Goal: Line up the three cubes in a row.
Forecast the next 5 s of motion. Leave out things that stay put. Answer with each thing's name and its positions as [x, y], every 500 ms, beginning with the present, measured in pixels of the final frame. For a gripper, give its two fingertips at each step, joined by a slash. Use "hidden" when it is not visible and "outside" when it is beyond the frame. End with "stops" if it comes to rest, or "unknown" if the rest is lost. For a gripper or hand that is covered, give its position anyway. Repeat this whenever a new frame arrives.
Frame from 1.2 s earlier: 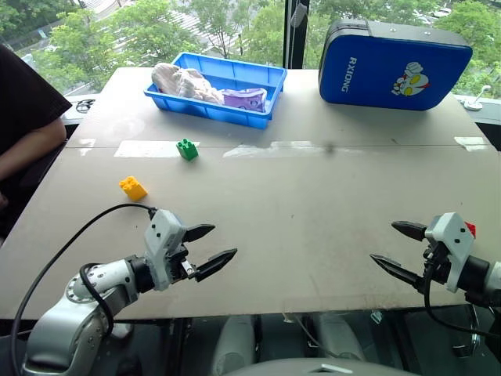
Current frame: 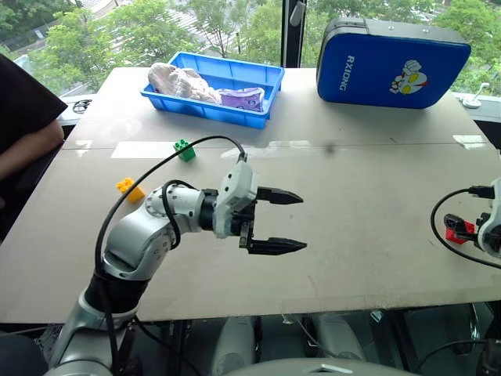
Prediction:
red toy brick: [461, 232] [459, 229] [370, 200] [319, 197] [310, 200] stops
green toy brick: [185, 150] [185, 150] [178, 152] [183, 150] [185, 150] [185, 150] [185, 150] [187, 148] [206, 159] [237, 180] [257, 194]
left gripper: [304, 201]/[307, 245] [302, 200]/[307, 245] [270, 202]/[282, 240] [241, 214]/[257, 249] [232, 218]/[248, 255] [214, 201]/[235, 227] [192, 161]/[216, 175] [184, 144]/[206, 153] [203, 155]/[219, 167] [236, 174]/[243, 187] [257, 187]/[258, 202]
right gripper: [449, 219]/[445, 222] [449, 221]/[444, 227] [364, 192]/[359, 208] [315, 188]/[315, 207] [306, 190]/[307, 210] [301, 177]/[301, 207] [317, 162]/[303, 202] [341, 158]/[313, 198] [350, 171]/[323, 212] [351, 194]/[331, 239] [353, 208]/[337, 255]

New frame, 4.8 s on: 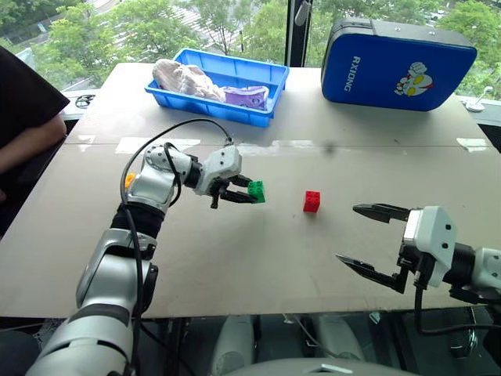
yellow toy brick: [135, 186] [135, 186] [135, 186] [134, 186] [133, 188] [142, 181] [151, 174] [194, 183] [207, 195] [206, 199] [204, 200]
left gripper: [256, 185]/[258, 200] [258, 189]/[259, 205] [260, 190]/[259, 208] [240, 180]/[243, 206] [161, 160]/[182, 179] [158, 164]/[175, 179] [155, 167]/[167, 180] [192, 179]/[199, 193] [206, 188]/[209, 204] [206, 191]/[208, 209] [200, 185]/[201, 212]
right gripper: [352, 208]/[336, 255] [355, 209]/[338, 255] [358, 210]/[339, 256] [353, 208]/[336, 255] [339, 202]/[324, 250] [337, 204]/[322, 252] [336, 206]/[320, 254] [335, 207]/[319, 255] [335, 208]/[321, 256] [336, 209]/[321, 257] [345, 207]/[327, 252]

